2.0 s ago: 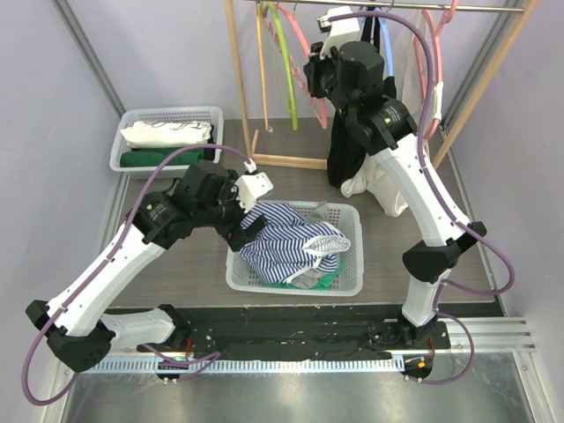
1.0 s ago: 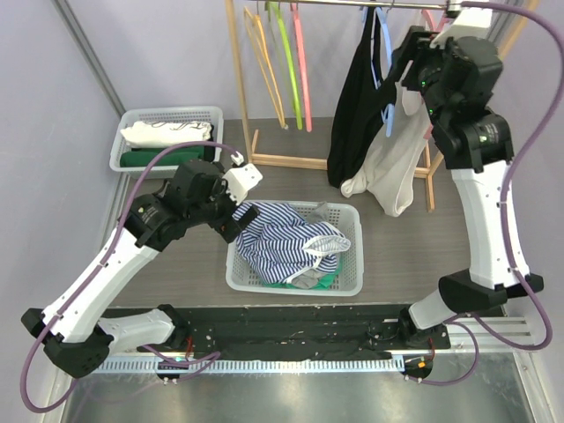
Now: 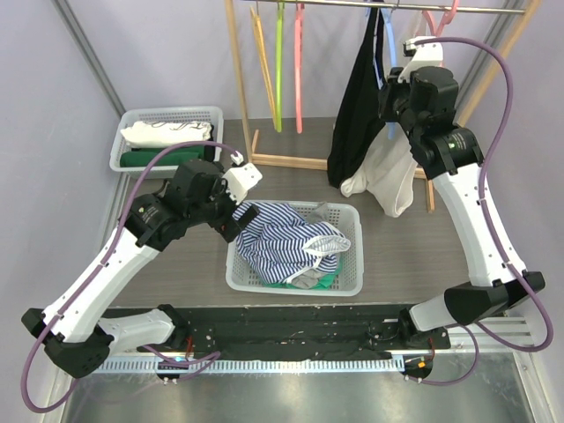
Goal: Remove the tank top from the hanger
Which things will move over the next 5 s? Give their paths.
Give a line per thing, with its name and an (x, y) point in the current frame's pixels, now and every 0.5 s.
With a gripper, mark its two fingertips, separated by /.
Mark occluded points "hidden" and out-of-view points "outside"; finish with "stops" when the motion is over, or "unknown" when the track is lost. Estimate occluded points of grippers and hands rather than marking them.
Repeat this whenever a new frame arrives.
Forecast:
black tank top: (358, 106) (357, 102) (367, 114) (370, 128) (352, 146) (346, 155) (325, 174) (303, 202) (290, 223) (288, 232) (286, 237)
light blue hanger: (385, 63) (387, 59) (399, 77) (404, 94) (390, 103) (383, 103) (343, 117) (311, 158) (292, 188) (291, 195) (287, 201)
robot's left gripper: (222, 195)/(245, 223) (220, 194)/(244, 222) (217, 192)/(242, 219) (216, 191)/(241, 219) (213, 190)/(238, 218) (210, 191)/(235, 219) (173, 169)/(205, 211) (172, 149)/(204, 200) (220, 141)/(239, 192) (235, 152)/(247, 195) (246, 173)/(249, 190)
robot's right gripper: (382, 95)/(387, 95) (384, 88)/(389, 87) (387, 127)/(392, 126) (417, 156)/(420, 154) (407, 185)/(410, 180) (420, 199)/(421, 193) (387, 167)/(389, 163) (357, 205)/(358, 200) (346, 221)/(347, 217) (342, 228)/(342, 224) (336, 228)/(337, 224)

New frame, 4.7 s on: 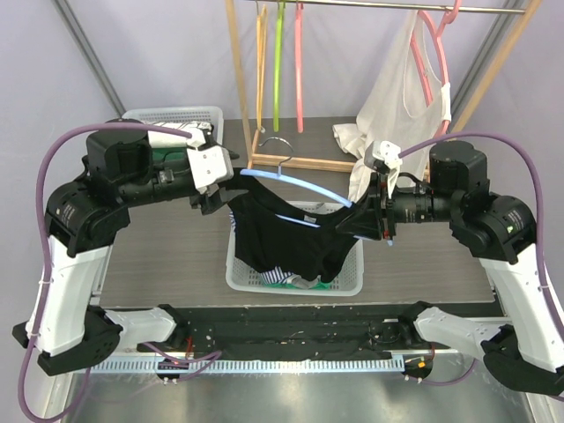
black tank top: (286, 236) (285, 239) (281, 240) (281, 231) (284, 217) (282, 211) stops
light blue hanger: (291, 199) (284, 204) (273, 206) (263, 201) (256, 176) (251, 164) stops
robot's left gripper: (240, 158)/(248, 191) (249, 174)/(253, 191) (255, 180)/(256, 186) (252, 175)/(253, 180) (245, 149)/(246, 153) (238, 137)/(239, 140) (236, 138)/(237, 141) stops
robot's right gripper: (338, 227)/(339, 223) (333, 228)/(334, 224) (328, 225)/(329, 221) (328, 211)/(337, 193) (358, 182)/(373, 172) (350, 176)/(365, 171) (342, 174)/(352, 173) (332, 170)/(345, 169) (331, 176)/(344, 175) (336, 172)/(336, 172) (375, 166)/(375, 166)

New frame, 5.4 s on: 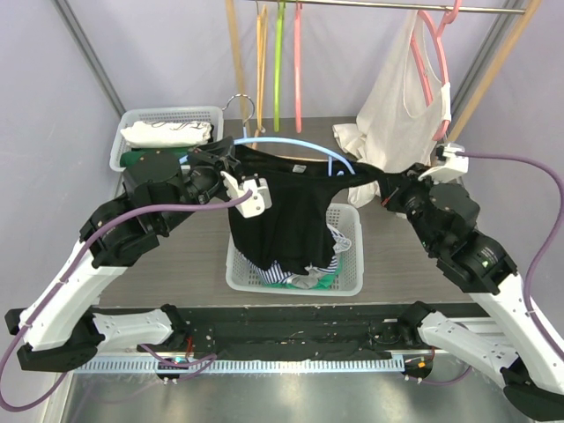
black tank top: (287, 208) (284, 217) (284, 243) (285, 237) (286, 238) (289, 240) (285, 235) (285, 234) (285, 231) (289, 225) (289, 225)
light blue hanger: (252, 165) (262, 163) (278, 203) (284, 196) (286, 197) (287, 203) (296, 202) (299, 197) (312, 190) (330, 182) (329, 179)
robot's left gripper: (233, 140)/(234, 143) (236, 140)/(237, 143) (270, 177)/(270, 179) (276, 175)/(276, 177) (280, 177)/(280, 178) (281, 186)/(281, 188) (291, 174)/(291, 176) (285, 167)/(285, 169) (272, 126)/(287, 169) (248, 138)/(272, 181) (237, 136)/(269, 165)
robot's right gripper: (380, 176)/(380, 176) (364, 200)/(367, 200) (380, 207)/(390, 191) (339, 202)/(351, 183) (337, 217)/(346, 197) (341, 211)/(351, 194) (349, 213)/(351, 209) (353, 218)/(355, 214) (360, 215)/(362, 212) (383, 207)/(385, 203) (377, 204)/(379, 200)

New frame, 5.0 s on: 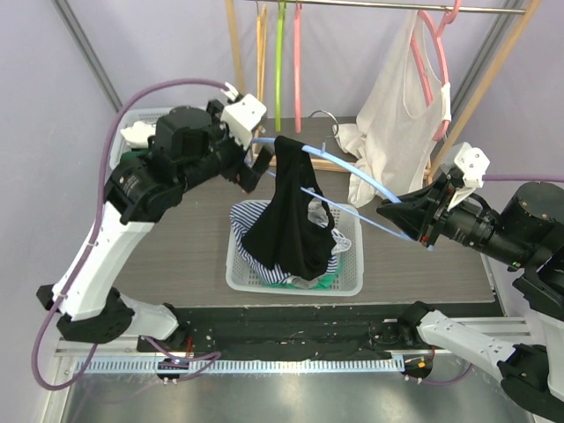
black tank top: (289, 225) (287, 226) (285, 226) (285, 226) (284, 225) (281, 220) (280, 224) (282, 233) (282, 237) stops
light blue hanger: (329, 179) (323, 178) (320, 177) (317, 177) (325, 183) (353, 200) (395, 196) (399, 152) (367, 101) (352, 64) (349, 58)
robot's left gripper: (237, 136)/(269, 165) (233, 155)/(264, 182) (248, 156)/(278, 181) (263, 153)/(288, 174) (280, 159)/(284, 163) (268, 140)/(269, 141) (263, 154)/(264, 155) (261, 193)/(264, 195) (268, 201)/(273, 207) (247, 224)/(259, 254) (254, 198)/(271, 232)
robot's right gripper: (377, 204)/(379, 200) (370, 199)/(372, 196) (366, 198)/(368, 195) (360, 197)/(362, 194) (363, 199)/(365, 196) (381, 215)/(384, 212) (448, 236)/(451, 233) (426, 174)/(430, 173) (381, 119)/(385, 118) (363, 83)/(367, 82) (359, 76)/(363, 75)

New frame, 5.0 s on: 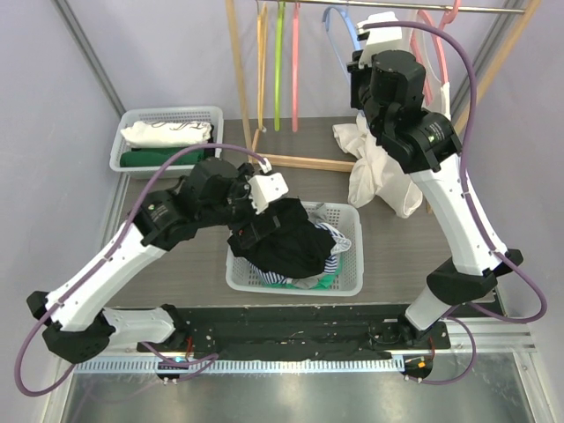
black tank top: (283, 239) (283, 242) (284, 248) (281, 257) stops
light blue hanger: (349, 58) (348, 57) (346, 55) (344, 53) (340, 53) (339, 53) (341, 54) (339, 55) (337, 55) (350, 56) (340, 56)
robot's left gripper: (253, 196)/(269, 231) (262, 203)/(281, 230) (265, 217)/(281, 242) (269, 234)/(279, 261) (270, 240)/(278, 264) (270, 240)/(277, 265) (269, 230)/(280, 261) (269, 209)/(283, 242) (256, 201)/(272, 235) (251, 196)/(268, 229) (248, 197)/(264, 230)
robot's right gripper: (359, 76)/(363, 75) (360, 75)/(364, 74) (357, 71)/(362, 70) (356, 69)/(360, 69) (354, 69)/(358, 68) (349, 70)/(352, 71) (358, 70)/(361, 71) (342, 83)/(361, 81) (404, 79)/(439, 81) (448, 73)/(488, 85) (433, 82)/(465, 92)

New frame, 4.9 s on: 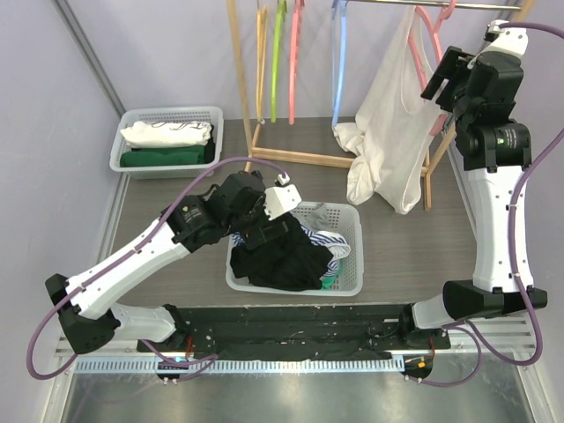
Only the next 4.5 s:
light blue hanger: (339, 56) (342, 56) (351, 57) (344, 57) (338, 56) (352, 56) (347, 56) (338, 55) (350, 55) (334, 56)
pink plastic hanger: (429, 63) (435, 60) (431, 63) (436, 62) (440, 62) (441, 63) (440, 64) (439, 64) (436, 64) (434, 63)
robot's right gripper: (434, 80)/(467, 91) (436, 90)/(439, 91) (434, 93)/(438, 93) (440, 88)/(444, 88) (449, 83)/(453, 84) (455, 44)/(483, 52) (432, 56)/(460, 63) (438, 59)/(455, 63) (440, 61)/(442, 62) (438, 59)/(440, 59)

